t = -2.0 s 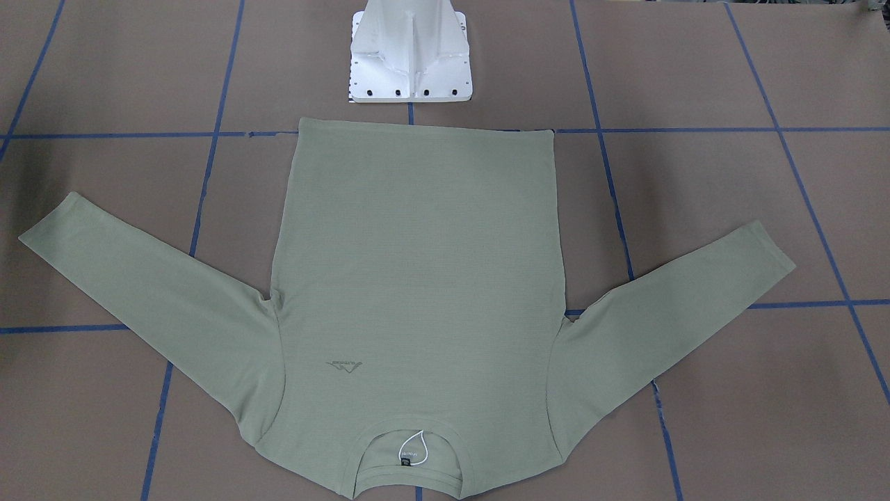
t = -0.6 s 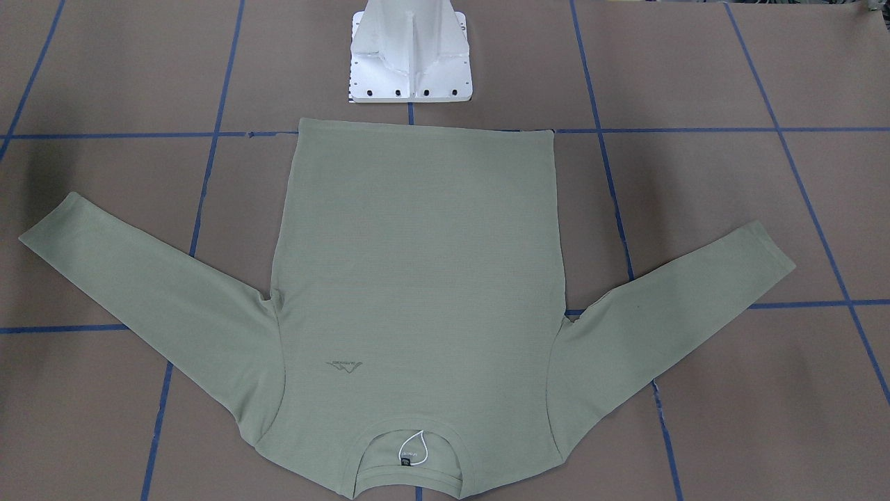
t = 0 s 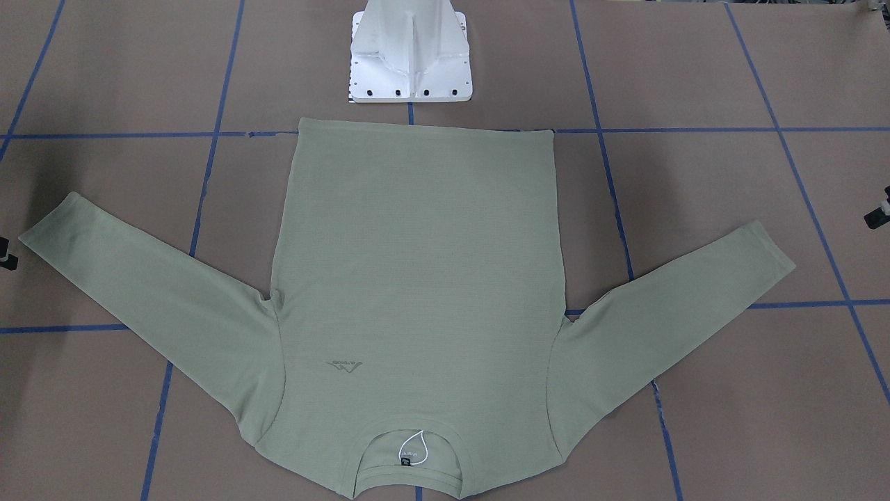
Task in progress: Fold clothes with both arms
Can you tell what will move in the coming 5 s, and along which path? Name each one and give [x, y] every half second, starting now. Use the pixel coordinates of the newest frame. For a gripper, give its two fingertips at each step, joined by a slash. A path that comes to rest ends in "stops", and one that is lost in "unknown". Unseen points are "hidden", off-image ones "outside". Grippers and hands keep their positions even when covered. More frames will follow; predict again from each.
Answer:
green long-sleeved shirt: [414, 312] [414, 312] [414, 312] [414, 312] [414, 312] [414, 312] [420, 313] [427, 314] [433, 314] [439, 314] [444, 313]
robot's left gripper: outside/[868, 225] [856, 242]/[815, 223] [850, 237]/[809, 217] [849, 236]/[809, 216] [850, 234]/[809, 214] stops
robot's right gripper: [15, 265]/outside [19, 255]/outside [38, 240]/outside [40, 242]/[16, 242] [32, 242]/[31, 242] [43, 237]/[43, 237] [72, 243]/[72, 243] [153, 276]/[153, 275] [279, 322]/[279, 322] [415, 342]/[415, 342] [507, 320]/[506, 320]

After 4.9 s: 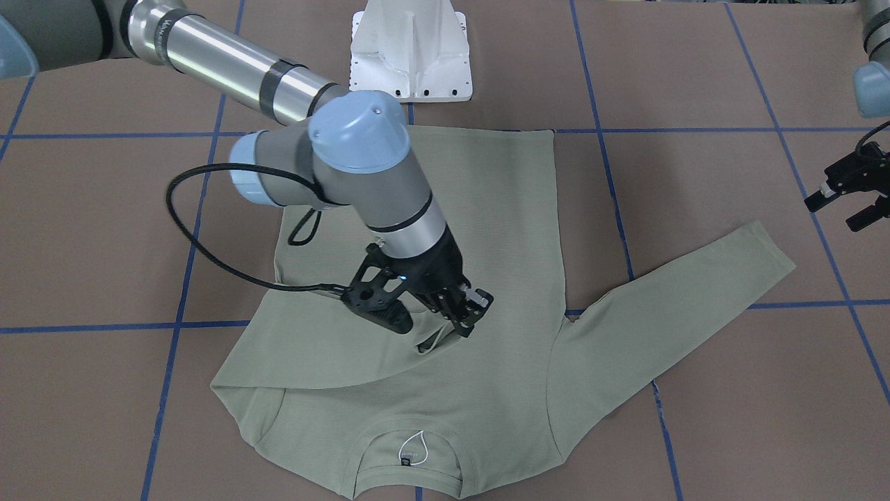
robot's left gripper: [848, 228]/[809, 210] [848, 228]/[809, 210] [847, 226]/[808, 208] [845, 225]/[807, 207] [844, 229]/[806, 212] [846, 255]/[806, 245] [837, 274]/[798, 271] [813, 274]/[776, 272] [808, 272]/[773, 272] [801, 270]/[768, 269] [800, 268]/[770, 268]
robot's right gripper: [493, 325]/[493, 325] [550, 301]/[550, 301] [571, 290]/[570, 290] [569, 306]/[567, 306] [609, 305]/[566, 300] [523, 330]/[471, 319] [414, 345]/[370, 332] [358, 344]/[319, 330] [253, 336]/[218, 323] [240, 332]/[204, 320] [241, 332]/[205, 320]

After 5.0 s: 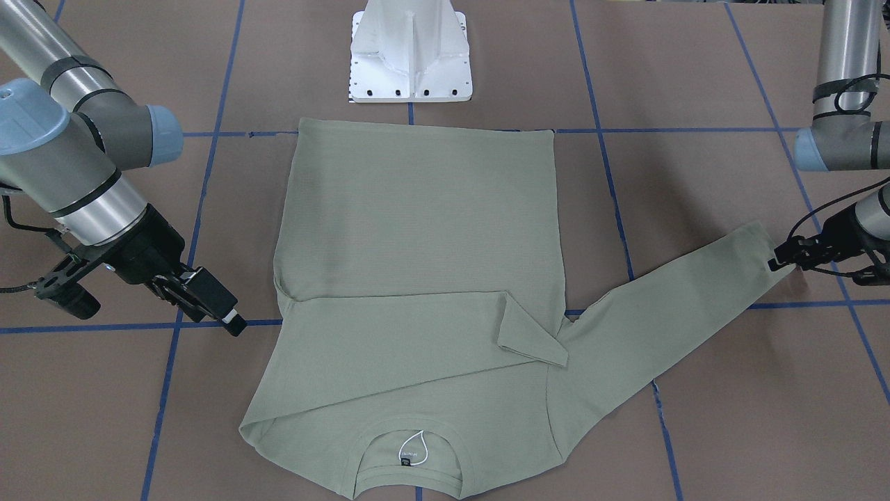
green long-sleeved shirt: [451, 312] [451, 312] [450, 312] [446, 313] [442, 313] [429, 313] [424, 312] [420, 311] stops
robot's left gripper: [800, 268]/[770, 268] [796, 266]/[771, 266] [782, 264]/[780, 264] [744, 251]/[743, 250] [668, 251]/[666, 251] [538, 254]/[537, 254] [384, 298]/[382, 298] [319, 298]/[317, 298] [288, 280]/[287, 279] [288, 279]/[286, 279] [296, 276]/[266, 273]
robot's right gripper: [241, 332]/[205, 320] [242, 330]/[206, 318] [243, 330]/[207, 318] [228, 332]/[193, 320] [185, 329]/[151, 316] [149, 314]/[117, 304] [138, 308]/[105, 298] [134, 308]/[100, 298] [129, 305]/[93, 297] [123, 302]/[87, 294] [122, 302]/[87, 294]

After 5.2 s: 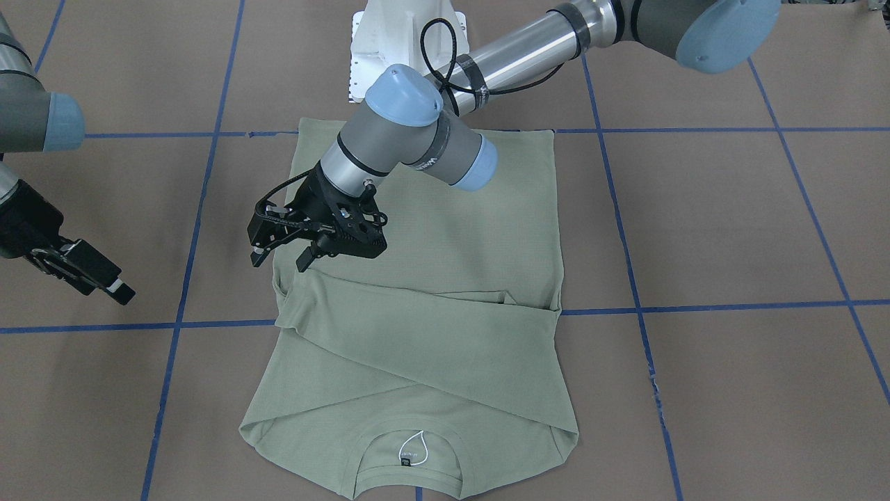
robot's left gripper: [298, 270]/[257, 264] [367, 258]/[331, 250] [462, 237]/[432, 228] [496, 193]/[467, 177] [502, 180]/[473, 162] [502, 182]/[473, 165] [504, 187]/[475, 171] [505, 188]/[476, 172] [505, 188]/[476, 173] [507, 188]/[478, 173] [516, 182]/[485, 179]
robot's right gripper: [129, 301]/[94, 292] [199, 259]/[165, 251] [269, 193]/[239, 188] [281, 151]/[254, 145] [302, 136]/[276, 127] [321, 139]/[294, 128] [322, 133]/[296, 121] [322, 130]/[298, 119] [319, 131]/[302, 123] [311, 127]/[310, 126] [313, 122]/[312, 122]

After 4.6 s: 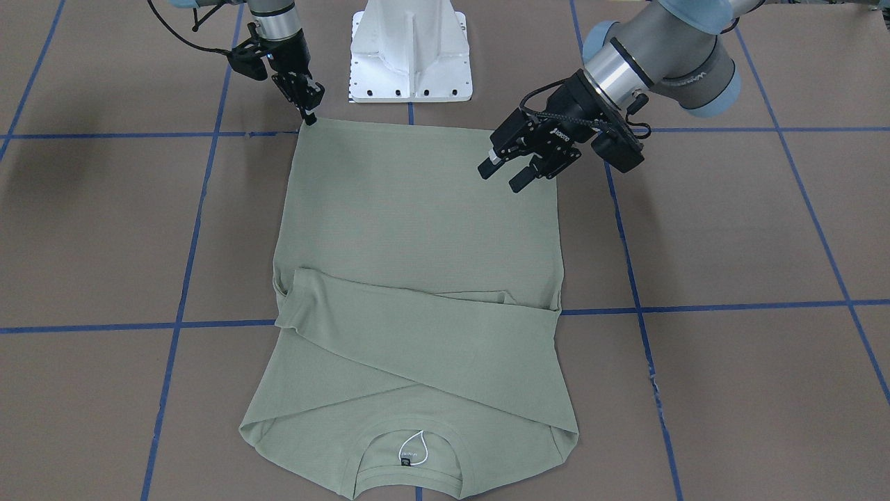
green long-sleeved shirt: [416, 310] [416, 310] [416, 310] [416, 309] [416, 308] [416, 308] [416, 308] [416, 308] [416, 308] [414, 298] [413, 286]
robot's left gripper: [510, 190]/[481, 176] [515, 172]/[483, 171] [529, 142]/[498, 146] [547, 134]/[517, 139] [556, 128]/[528, 135] [558, 133]/[534, 140] [554, 136]/[538, 141] [554, 136]/[540, 141] [547, 138]/[546, 139] [537, 124]/[536, 124] [516, 89]/[515, 89]
robot's right gripper: [312, 125]/[310, 125] [313, 122]/[312, 121] [308, 121]/[307, 120] [304, 116]/[303, 115] [304, 115]/[303, 114] [305, 115]/[304, 114] [306, 114]/[305, 114] [306, 114]/[305, 114] [306, 114]/[305, 114] [305, 114]/[304, 114] [297, 107]/[296, 106]

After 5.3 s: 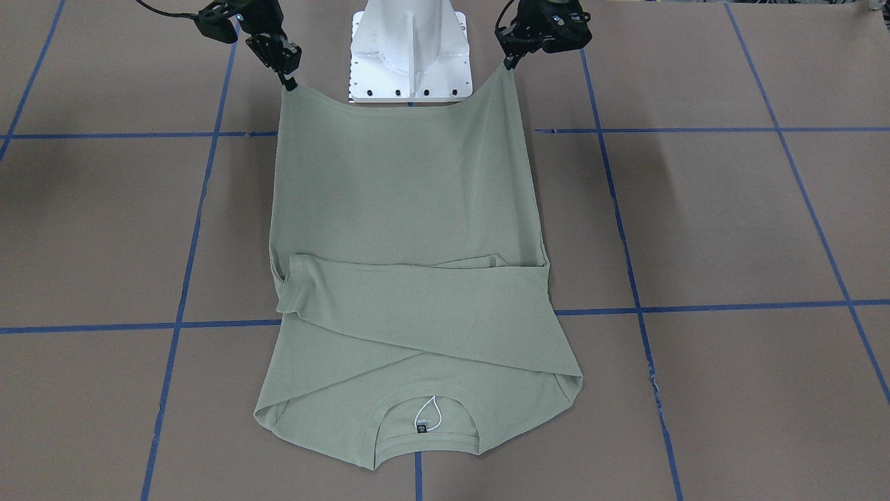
green long-sleeved shirt: [412, 280] [410, 276] [412, 297] [415, 318] [416, 329] [419, 337] [419, 341] stops
robot's left gripper: [507, 69]/[506, 69] [510, 64]/[510, 64] [528, 119]/[528, 119] [539, 191]/[538, 191] [555, 261]/[554, 261] [595, 308]/[594, 308] [598, 346]/[597, 346] [595, 371]/[594, 371] [596, 378]/[595, 378] stops
robot's right gripper: [293, 92]/[292, 91] [277, 94]/[276, 94] [277, 132]/[276, 132] [286, 206]/[285, 206] [267, 283]/[265, 283] [256, 334]/[255, 333] [258, 360]/[257, 359] [260, 372]/[258, 371] [258, 388]/[256, 387] [260, 397]/[258, 396] [262, 402]/[260, 401]

